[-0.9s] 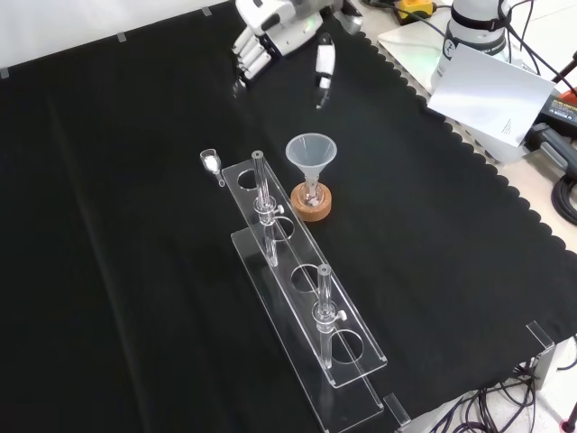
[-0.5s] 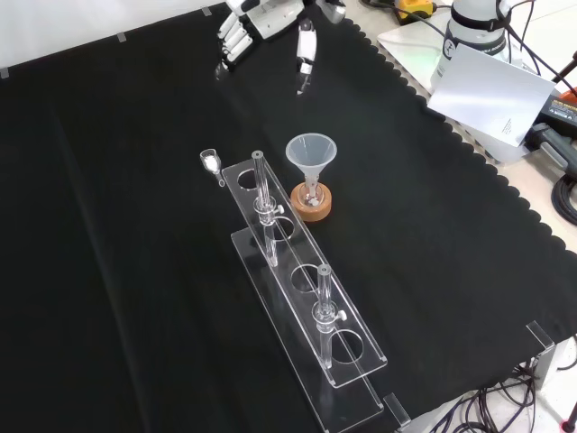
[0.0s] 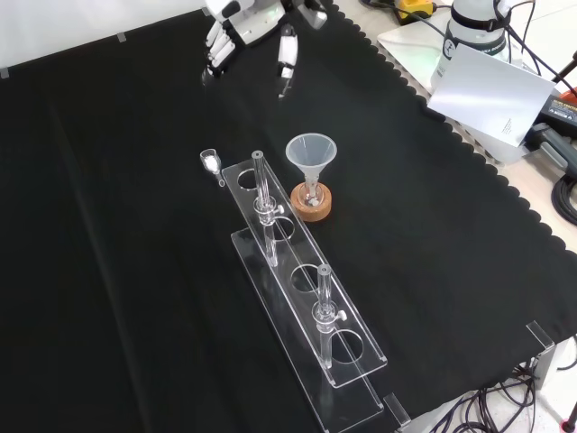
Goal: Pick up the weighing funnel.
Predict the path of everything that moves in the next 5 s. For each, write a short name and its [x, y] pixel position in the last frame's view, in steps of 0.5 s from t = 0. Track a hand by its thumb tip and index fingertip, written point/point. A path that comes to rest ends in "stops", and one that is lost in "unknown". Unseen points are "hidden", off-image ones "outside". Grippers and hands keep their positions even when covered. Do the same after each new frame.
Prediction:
white robot hand: [280, 97]/[204, 83] [263, 113]/[197, 107] [254, 125]/[191, 122] [247, 136]/[184, 136] [239, 148]/[178, 149] [238, 153]/[178, 157] [237, 158]/[179, 164] [235, 161]/[178, 166] [235, 162]/[186, 167] [234, 163]/[191, 167] [232, 163]/[197, 166]

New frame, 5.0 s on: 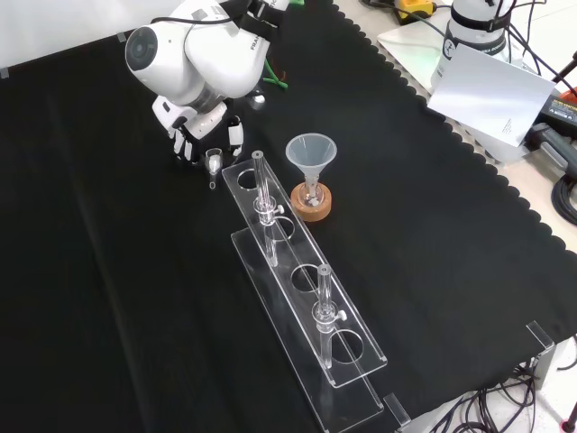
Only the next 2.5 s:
small glass weighing funnel: [214, 166] [212, 167] [211, 168] [214, 158] [211, 141] [210, 124]
white robot hand: [232, 163]/[197, 166] [229, 165]/[199, 166] [225, 166]/[201, 167] [229, 158]/[198, 159] [228, 141]/[194, 140] [228, 125]/[193, 121]

